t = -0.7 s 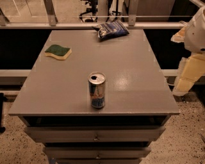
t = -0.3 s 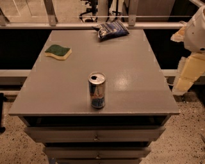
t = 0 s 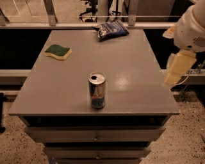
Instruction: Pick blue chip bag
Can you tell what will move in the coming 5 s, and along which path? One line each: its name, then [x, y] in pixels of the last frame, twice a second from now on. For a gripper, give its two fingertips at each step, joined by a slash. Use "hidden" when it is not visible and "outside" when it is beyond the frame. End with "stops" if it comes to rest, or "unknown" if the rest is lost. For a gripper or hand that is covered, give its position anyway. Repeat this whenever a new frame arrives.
blue chip bag: [112, 30] [112, 30] [112, 30] [112, 30] [112, 30] [112, 30] [112, 30] [112, 28] [112, 29] [110, 29] [103, 29]
robot gripper with yellow fingers: [167, 86]/[164, 35] [134, 68]/[137, 25] [120, 61]/[127, 22] [112, 57]/[123, 22] [101, 47]/[115, 23] [98, 44]/[113, 24] [101, 40]/[112, 26] [106, 36]/[112, 28] [108, 32]/[112, 27] [108, 28]/[111, 24] [105, 23]/[107, 20]

